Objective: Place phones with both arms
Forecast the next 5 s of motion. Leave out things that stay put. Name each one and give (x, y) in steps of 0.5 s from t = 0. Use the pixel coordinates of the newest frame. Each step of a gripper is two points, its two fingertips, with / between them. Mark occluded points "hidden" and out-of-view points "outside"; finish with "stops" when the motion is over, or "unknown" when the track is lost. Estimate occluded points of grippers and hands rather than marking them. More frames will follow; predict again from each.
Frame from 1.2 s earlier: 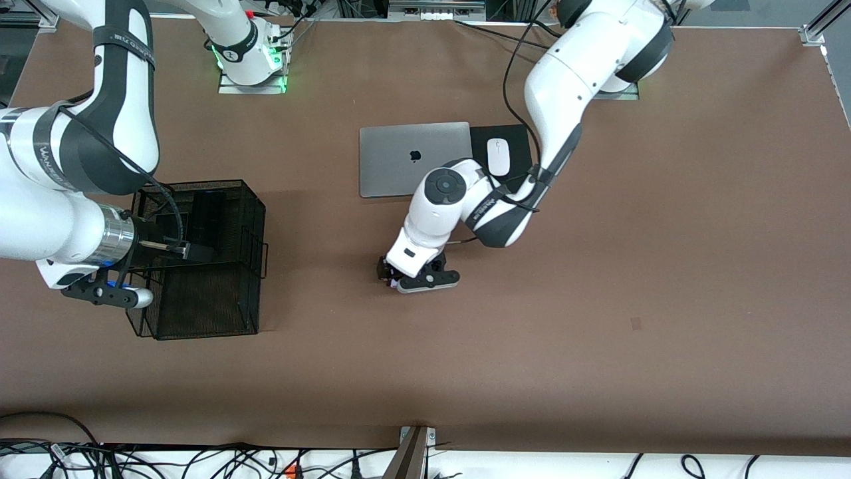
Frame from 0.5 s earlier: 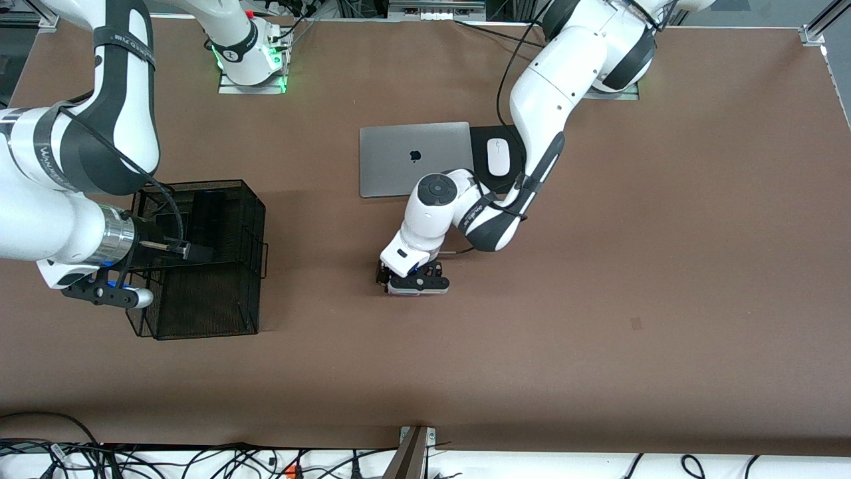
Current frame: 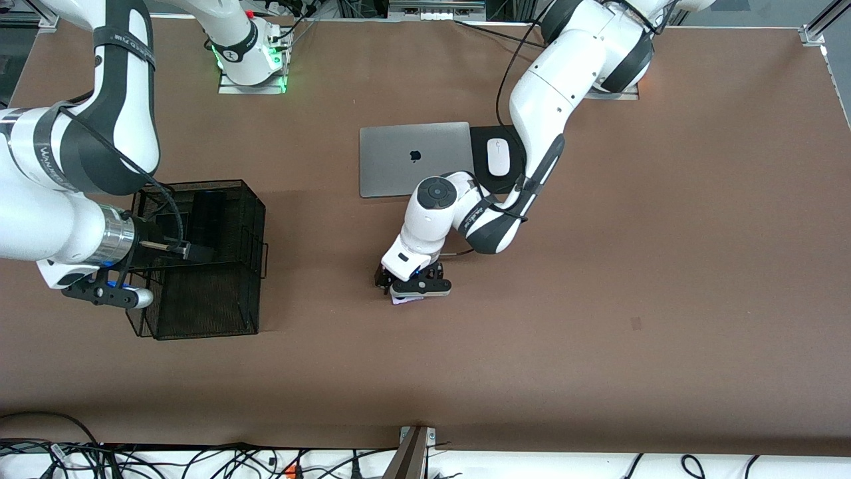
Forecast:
lavender folded phone: (406, 285) (406, 285) (406, 285) (406, 285) (406, 285) (406, 285) (406, 285) (406, 285) (406, 285) (398, 286) (342, 293)
robot's left gripper: (384, 290)/(419, 289) (405, 284)/(442, 282) (454, 281)/(493, 281) (577, 275)/(621, 281) (674, 267)/(725, 272) (727, 217)/(787, 220) (729, 167)/(791, 171) (705, 164)/(763, 171) stops
robot's right gripper: (171, 248)/(212, 257) (181, 249)/(222, 256) (267, 270)/(308, 270) (352, 281)/(390, 277) (374, 288)/(410, 281) (381, 286)/(416, 281) (383, 287)/(418, 282) (386, 287)/(420, 282) (387, 287)/(421, 282) (391, 289)/(421, 284) (339, 300)/(374, 299)

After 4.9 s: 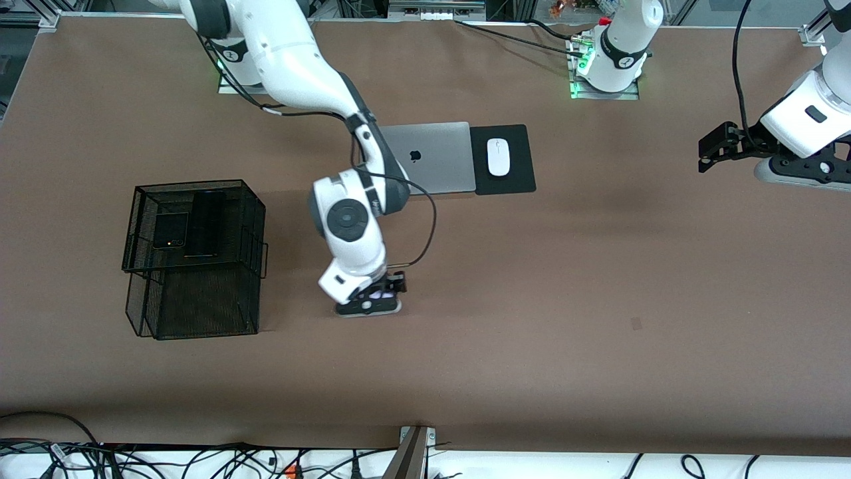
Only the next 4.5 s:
lavender folded phone: (382, 289) (240, 304) (168, 298) (195, 299) stops
robot's left gripper: (701, 168)/(757, 175) (700, 168)/(756, 175) (701, 170)/(757, 178) (711, 172)/(770, 179) (715, 171)/(774, 179) (721, 171)/(781, 178) (724, 170)/(785, 177) (721, 171)/(782, 178) stops
robot's right gripper: (363, 297)/(395, 295) (220, 299)/(259, 300) (154, 295)/(189, 298) (181, 296)/(213, 299) (178, 295)/(215, 298) (162, 294)/(201, 297) (119, 263)/(157, 268) (91, 238)/(135, 243) (72, 231)/(119, 233) (84, 222)/(134, 224)

